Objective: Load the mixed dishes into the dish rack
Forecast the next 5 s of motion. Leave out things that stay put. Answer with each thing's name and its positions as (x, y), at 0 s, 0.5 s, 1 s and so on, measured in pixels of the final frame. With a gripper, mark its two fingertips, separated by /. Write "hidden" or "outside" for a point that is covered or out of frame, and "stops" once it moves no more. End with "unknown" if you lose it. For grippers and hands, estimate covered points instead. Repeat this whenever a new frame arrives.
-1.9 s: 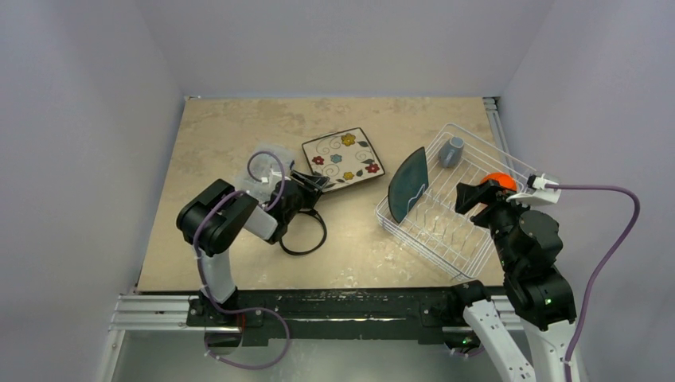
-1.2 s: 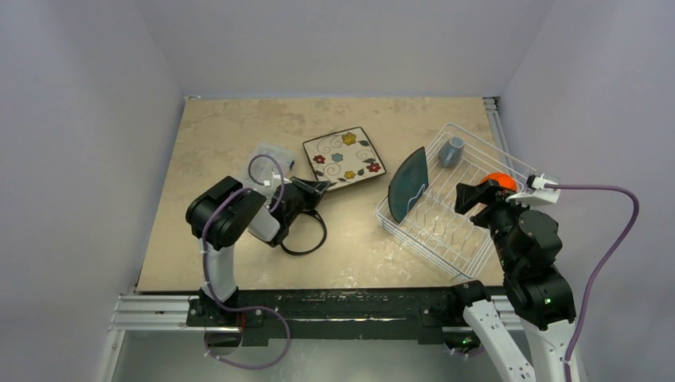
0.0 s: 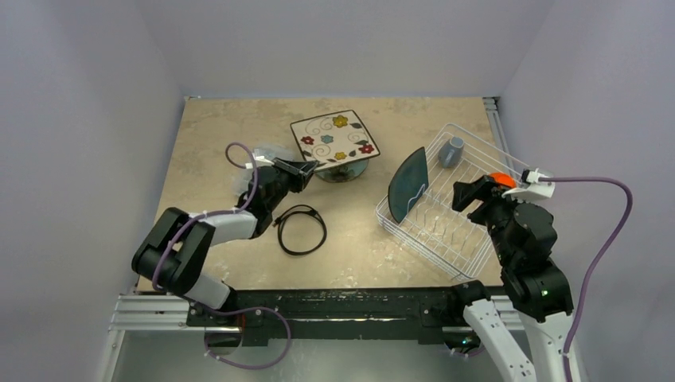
square floral plate: (334, 139) (342, 122) (341, 140) (334, 155) (333, 156) (332, 158) (328, 155) (321, 151) (350, 128) (413, 109) (461, 140)
robot's left gripper: (317, 162)/(318, 161) (314, 147)/(314, 146) (306, 166)/(306, 165) (302, 179)/(302, 178) (299, 179)/(299, 178) (298, 182)/(298, 181) (295, 181)/(295, 180) (284, 182)/(286, 167) (203, 171)/(220, 171) (202, 151)/(236, 152) (215, 162)/(250, 163)
robot's right gripper: (456, 182)/(481, 190) (432, 181)/(461, 184) (408, 177)/(436, 168) (338, 191)/(366, 163) (332, 208)/(348, 180) (328, 189)/(338, 171) (329, 178)/(329, 178) (322, 176)/(323, 175) (353, 143)/(354, 142) (410, 116)/(411, 115) (462, 148)/(463, 148)

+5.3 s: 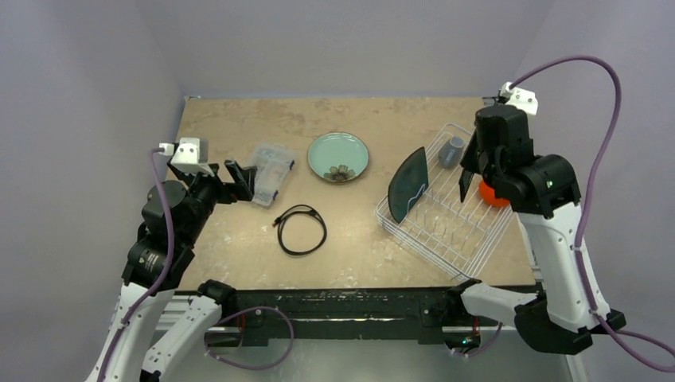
square floral plate: (475, 153) (454, 172) (448, 187) (446, 198) (443, 202) (442, 203) (442, 200) (441, 197) stops
robot's left gripper: (221, 165)/(255, 167) (219, 166)/(254, 169) (220, 167)/(254, 170) (221, 166)/(255, 170) (222, 167)/(256, 171) (224, 167)/(258, 171) (225, 168)/(258, 171) (225, 168)/(259, 171) (227, 167)/(261, 171) (247, 168)/(279, 173) (290, 187)/(311, 182)
robot's right gripper: (472, 152)/(473, 152) (456, 162)/(457, 163) (459, 173)/(460, 174) (456, 183)/(457, 183) (451, 190)/(452, 191) (452, 186)/(453, 187) (445, 181)/(451, 187) (439, 171)/(453, 186) (432, 165)/(456, 186) (442, 149)/(469, 162) (442, 163)/(470, 170)

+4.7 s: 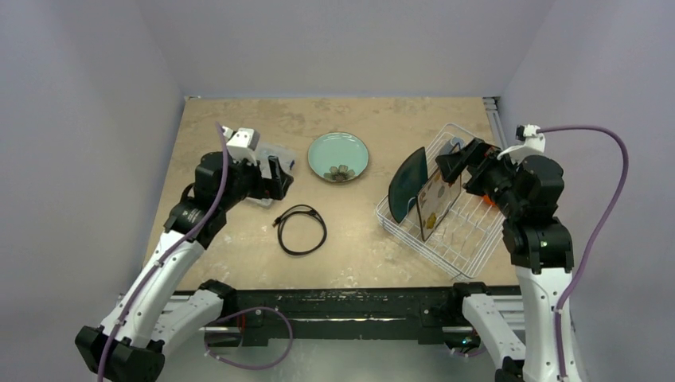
round mint green plate: (339, 157) (339, 157) (339, 157) (339, 156) (343, 155) (311, 124) (305, 134) (306, 144) stops
robot's left gripper: (262, 173)/(291, 178) (299, 200)/(319, 189) (316, 194)/(327, 182) (329, 177)/(334, 170) (327, 169)/(327, 169) (291, 141)/(291, 141) (277, 146)/(277, 146) (278, 157)/(278, 157) stops
robot's right gripper: (439, 157)/(467, 166) (442, 164)/(470, 170) (435, 172)/(463, 176) (434, 173)/(463, 177) (438, 176)/(467, 182) (436, 173)/(466, 182) (443, 158)/(476, 168) (359, 147)/(394, 140) (298, 205)/(309, 176) (312, 172)/(313, 162) (313, 163)/(313, 162)

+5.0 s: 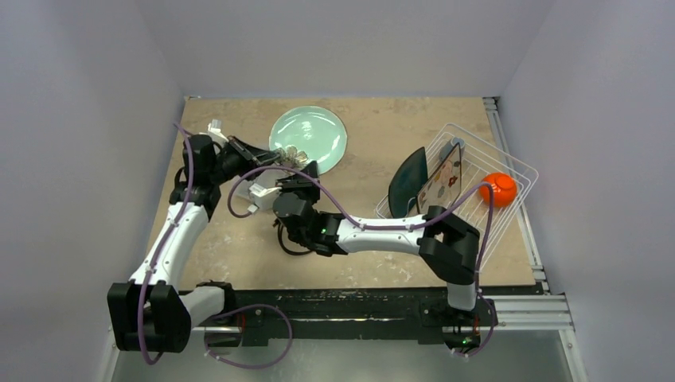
round mint green plate: (308, 140) (312, 139) (344, 113) (470, 103) (466, 175) (463, 202) (464, 212) (466, 221) stops
robot's left gripper: (279, 155)/(279, 155) (280, 153)/(286, 139) (260, 132)/(274, 128) (263, 131)/(276, 126) (265, 132)/(277, 125) (265, 132)/(278, 126) (267, 133)/(279, 126) (267, 133)/(279, 126) (268, 133)/(279, 126) (271, 134)/(287, 132) (256, 151)/(276, 165)
robot's right gripper: (313, 163)/(313, 162) (315, 162)/(315, 161) (343, 138)/(343, 138) (451, 125)/(452, 125) (458, 177)/(458, 177) (454, 203)/(455, 203) (455, 210)/(455, 210) (457, 211)/(462, 213) (455, 202)/(471, 212) (455, 173)/(490, 185) (466, 163)/(503, 168)

